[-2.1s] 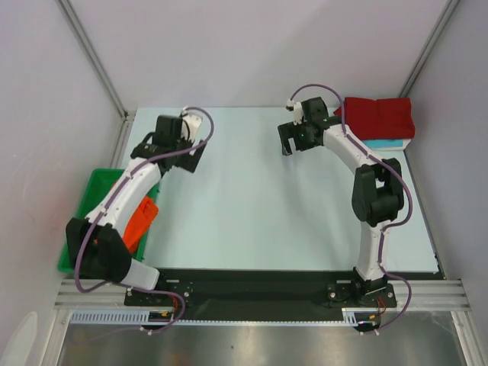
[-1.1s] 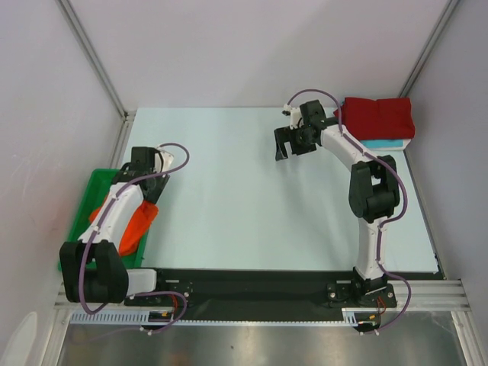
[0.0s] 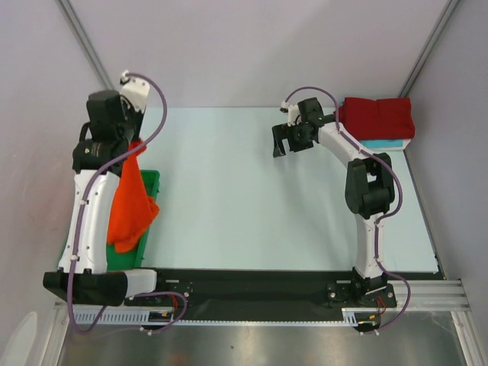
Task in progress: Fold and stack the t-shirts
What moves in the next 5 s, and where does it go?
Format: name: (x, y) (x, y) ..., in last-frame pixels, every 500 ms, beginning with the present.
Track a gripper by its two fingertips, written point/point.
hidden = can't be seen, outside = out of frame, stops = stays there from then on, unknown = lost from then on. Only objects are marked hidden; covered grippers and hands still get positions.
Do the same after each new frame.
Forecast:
orange t-shirt: (126, 195) (197, 122) (268, 128) (282, 165) (270, 173) (269, 173) (269, 173) (270, 172) (271, 167) (272, 166) (276, 163)
robot's left gripper: (131, 121)/(131, 121) (199, 44)/(199, 44) (242, 22)/(242, 22) (240, 94)/(240, 94) (207, 137)/(216, 147) (215, 146)/(224, 157) (218, 142)/(228, 153) (222, 145)/(231, 156) (235, 178)/(241, 189) (236, 188)/(240, 194) (228, 172)/(228, 172)
robot's right gripper: (274, 156)/(293, 151) (287, 150)/(307, 146) (314, 138)/(335, 135) (314, 141)/(333, 137) (313, 166)/(325, 159) (328, 172)/(341, 164) (325, 170)/(332, 166) (326, 170)/(326, 170) (326, 132)/(326, 132) (323, 129)/(323, 129) (326, 124)/(326, 124)

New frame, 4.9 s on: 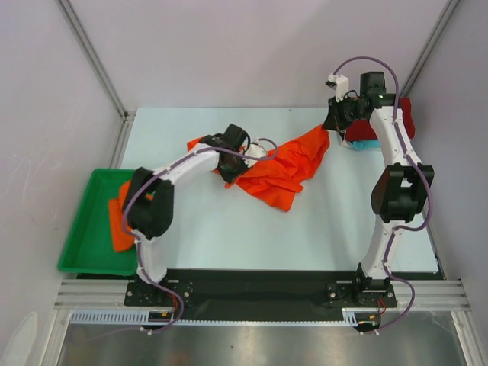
orange t-shirt: (272, 165) (287, 158) (283, 164) (271, 175) (281, 131) (279, 130) (286, 177) (288, 198) (279, 185) stops
robot's left gripper: (233, 181)/(233, 181) (205, 143)/(205, 143) (177, 131)/(177, 131) (192, 134)/(192, 134) (189, 89)/(189, 89) (156, 98)/(156, 98) (174, 125)/(174, 125) (204, 147)/(204, 147) (201, 129)/(210, 137) (197, 114)/(208, 123) (190, 135)/(197, 142)
robot's right gripper: (323, 127)/(323, 127) (355, 100)/(355, 100) (379, 109)/(379, 109) (359, 90)/(359, 90) (367, 62)/(367, 62) (405, 80)/(405, 80) (389, 82)/(389, 82) (330, 108)/(330, 108) (318, 106)/(318, 106) (310, 106)/(310, 106) (307, 106)/(307, 106)

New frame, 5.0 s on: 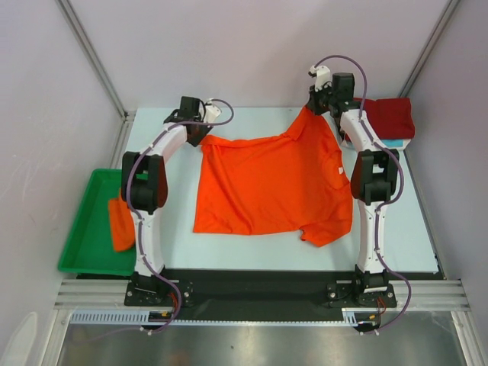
robot's left gripper: (190, 136)/(197, 142) (195, 139)/(200, 143) (196, 142)/(201, 147) (198, 141)/(202, 145) (197, 139)/(202, 144) (202, 139)/(206, 143) (206, 139)/(206, 139) (204, 137)/(209, 142) (210, 142)/(213, 145) (212, 143)/(212, 143) (207, 135)/(207, 135)

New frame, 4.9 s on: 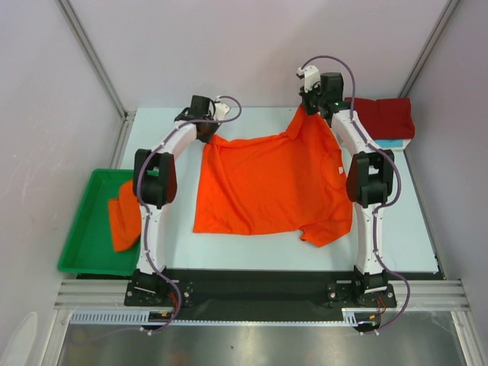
orange t-shirt: (278, 182) (279, 162) (274, 148) (281, 176) (279, 224) (271, 211) (268, 183) (266, 180) (265, 180) (265, 184) (265, 189)
robot's left gripper: (208, 138)/(208, 138) (192, 108)/(192, 108) (162, 128)/(162, 128) (115, 119)/(115, 119) (179, 154)/(179, 154) (190, 157)/(190, 157) (194, 132)/(194, 132) (195, 125)/(195, 125) (192, 123)/(192, 123) (190, 143)/(190, 143) (187, 154)/(188, 155)
robot's right gripper: (303, 105)/(303, 105) (335, 69)/(335, 69) (369, 86)/(369, 86) (440, 94)/(440, 94) (350, 114)/(350, 114) (322, 124)/(322, 124) (319, 112)/(319, 112) (322, 113)/(322, 113) (327, 112)/(327, 112) (323, 130)/(323, 130) (321, 152)/(321, 152)

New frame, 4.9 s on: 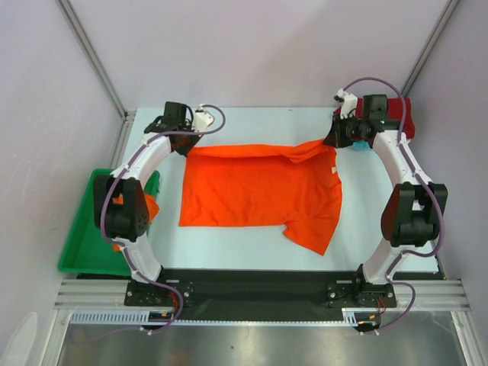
robot's left gripper: (188, 150)/(188, 150) (187, 135)/(195, 140) (190, 150)/(195, 153) (190, 154)/(194, 156) (189, 142)/(194, 145) (190, 120)/(204, 130) (187, 169)/(197, 180) (183, 176)/(193, 187) (182, 176)/(192, 188) (177, 185)/(188, 197) (173, 197)/(183, 209)
robot's right gripper: (323, 143)/(323, 143) (315, 137)/(321, 136) (325, 147)/(329, 147) (320, 157)/(323, 156) (321, 149)/(325, 149) (326, 141)/(329, 139) (319, 220)/(319, 217) (325, 240)/(324, 236) (326, 245)/(323, 240) (326, 247)/(322, 241) (323, 243)/(323, 243)

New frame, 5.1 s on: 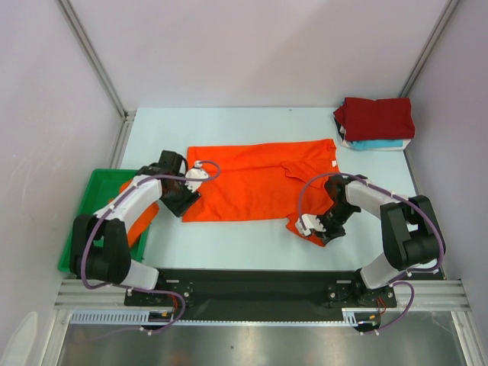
orange t-shirt: (267, 185) (267, 185) (267, 185) (266, 183) (264, 176) (264, 172) (264, 169) stops
robot's left gripper: (173, 204)/(183, 214) (178, 213)/(188, 222) (183, 217)/(187, 221) (185, 220)/(185, 220) (186, 200)/(186, 200) (187, 194)/(187, 194) (186, 183)/(186, 183) (183, 164)/(196, 172) (204, 155)/(219, 169) (194, 180)/(203, 190) (191, 182)/(198, 192)
robot's right gripper: (323, 243)/(323, 243) (322, 243)/(322, 243) (322, 243)/(322, 243) (321, 223)/(321, 223) (319, 192)/(319, 192) (319, 154)/(319, 154) (317, 143)/(317, 143) (312, 133)/(319, 124) (305, 142)/(312, 135) (309, 153)/(317, 149) (308, 154)/(316, 150)

